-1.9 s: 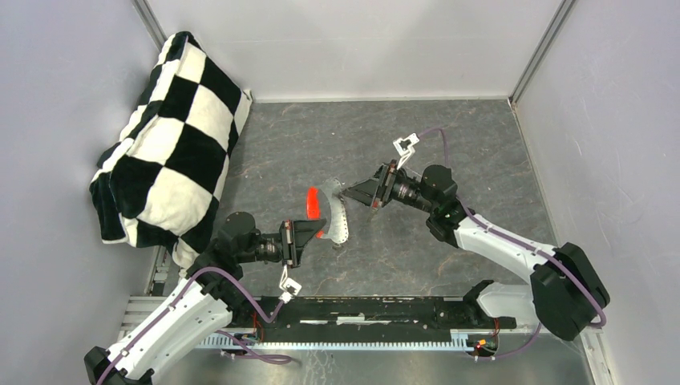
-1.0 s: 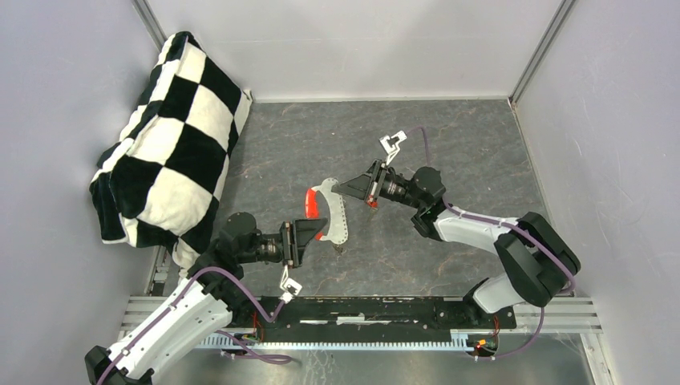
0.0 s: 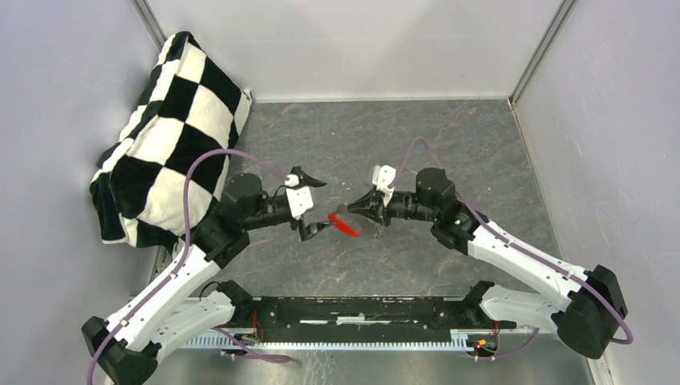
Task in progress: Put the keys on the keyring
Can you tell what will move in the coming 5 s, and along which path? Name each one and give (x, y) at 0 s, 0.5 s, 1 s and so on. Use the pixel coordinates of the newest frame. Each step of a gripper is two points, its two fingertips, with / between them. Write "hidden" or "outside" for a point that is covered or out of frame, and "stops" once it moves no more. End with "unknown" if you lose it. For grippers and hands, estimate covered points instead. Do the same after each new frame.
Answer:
metal keyring holder with red handle: (345, 221) (343, 232) (342, 235) (341, 239) (341, 243) (339, 249) (337, 253) (336, 253) (334, 251) (327, 245) (337, 243)
robot's left gripper: (327, 186)/(337, 219) (339, 215)/(340, 239) (340, 229)/(339, 240) (341, 228)/(341, 228) (340, 232)/(340, 232) (331, 246)/(331, 246) (331, 247)/(331, 247) (331, 247)/(331, 247) (331, 247)/(331, 247) (327, 229)/(322, 255) (328, 226)/(327, 238)
robot's right gripper: (348, 207)/(348, 207) (344, 219)/(344, 219) (342, 224)/(342, 224) (342, 223)/(342, 223) (342, 234)/(343, 222) (345, 238)/(343, 218) (341, 249)/(337, 233) (334, 246)/(331, 234) (329, 241)/(329, 241) (332, 233)/(332, 233) (332, 230)/(332, 230)

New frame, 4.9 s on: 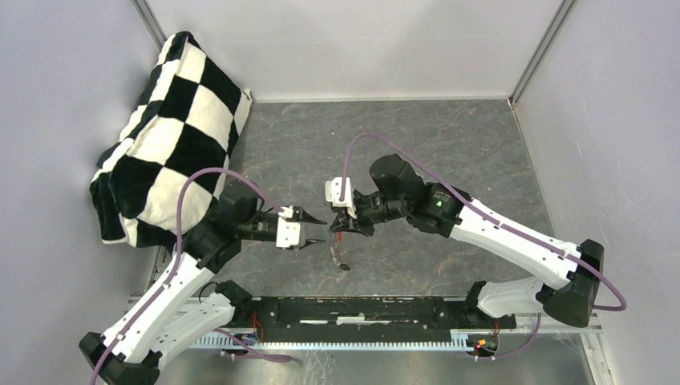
robot's left gripper: (327, 225)/(326, 239) (330, 232)/(329, 239) (330, 237)/(330, 237) (329, 238)/(329, 238) (335, 238)/(335, 238) (334, 242)/(334, 242) (334, 241)/(334, 241) (334, 242)/(333, 244) (332, 235)/(328, 250) (330, 238)/(327, 247) (333, 241)/(331, 246)
robot's right gripper: (331, 229)/(331, 229) (330, 230)/(330, 230) (328, 233)/(328, 233) (327, 233)/(327, 225) (348, 242)/(348, 227) (344, 242)/(343, 228) (339, 246)/(338, 233) (336, 239)/(336, 239) (336, 230)/(336, 230) (341, 237)/(341, 237) (340, 241)/(340, 241)

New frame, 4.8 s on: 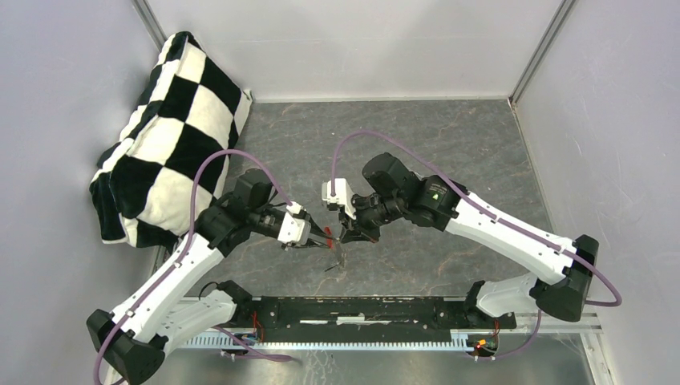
metal keyring holder with red handle: (334, 245) (335, 255) (336, 256) (337, 258) (336, 261) (337, 255) (339, 253) (338, 250) (334, 244) stops
robot's right gripper: (341, 240)/(341, 240) (338, 243)/(338, 243) (336, 244)/(336, 244) (333, 245)/(333, 244) (355, 250)/(355, 231) (355, 246)/(358, 225) (348, 254)/(347, 238) (348, 253)/(348, 234) (336, 239)/(336, 225) (334, 243)/(334, 229) (333, 239)/(333, 233)

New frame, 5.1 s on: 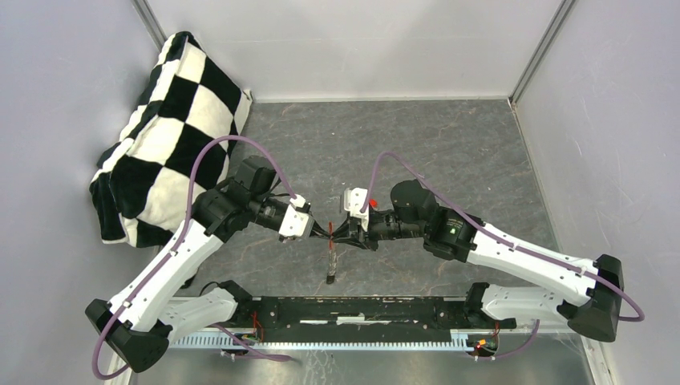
metal keyring holder with red handle: (331, 246) (333, 240) (340, 246) (337, 244) (340, 245) (338, 242) (333, 239) (331, 238) (334, 246) (346, 239) (339, 240)
robot's left gripper: (331, 237)/(331, 237) (332, 235)/(331, 236) (333, 233)/(330, 246) (336, 234)/(334, 243) (335, 242)/(335, 242) (334, 234)/(334, 234) (332, 233)/(332, 233) (331, 234)/(331, 234) (331, 230)/(330, 241) (332, 232)/(331, 244) (340, 223)/(340, 234)
robot's right gripper: (332, 238)/(332, 235) (333, 235)/(333, 235) (340, 239)/(340, 239) (337, 239)/(337, 239) (337, 240)/(337, 240) (335, 234)/(336, 218) (335, 236)/(336, 225) (332, 235)/(332, 230) (333, 231)/(333, 231) (341, 230)/(341, 230) (340, 230)/(340, 230)

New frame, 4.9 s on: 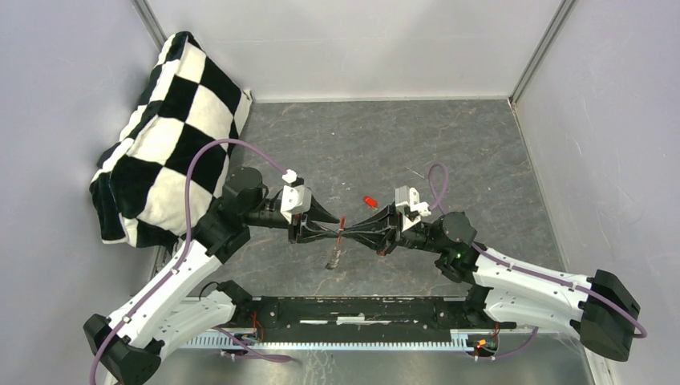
robot's left gripper: (340, 222)/(339, 234) (341, 229)/(339, 237) (340, 234)/(340, 234) (335, 240)/(335, 240) (334, 240)/(334, 240) (334, 239)/(334, 239) (334, 238)/(334, 238) (334, 238)/(334, 238) (329, 238)/(328, 249) (337, 228)/(336, 238) (339, 231)/(338, 239)
robot's right gripper: (340, 230)/(340, 230) (341, 227)/(341, 227) (341, 230)/(341, 230) (335, 224)/(336, 207) (337, 236)/(336, 225) (336, 239)/(335, 229) (334, 235)/(334, 229) (335, 233)/(335, 233) (338, 230)/(338, 230) stops

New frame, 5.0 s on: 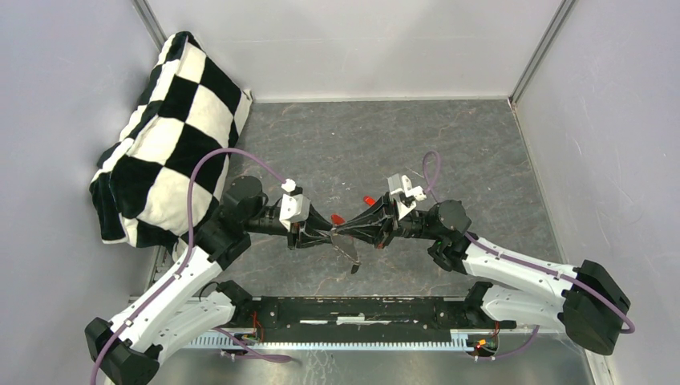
metal keyring holder with red handle: (342, 236) (338, 240) (333, 223) (335, 241) (347, 250) (344, 242) (342, 244) (344, 248) (346, 243) (345, 238) (352, 234)
robot's left gripper: (339, 231)/(338, 239) (335, 230)/(335, 246) (335, 220)/(336, 244) (336, 222)/(337, 238) (337, 236)/(336, 243) (339, 229)/(337, 246) (338, 228)/(334, 255) (342, 229)/(338, 253) (342, 232)/(340, 241) stops
robot's right gripper: (336, 227)/(336, 227) (336, 224)/(336, 224) (338, 216)/(338, 216) (339, 226)/(339, 226) (347, 231)/(347, 231) (348, 233)/(348, 233) (343, 234)/(343, 234) (342, 230)/(342, 230) (350, 226)/(350, 226) (345, 229)/(345, 229) (343, 231)/(343, 231)

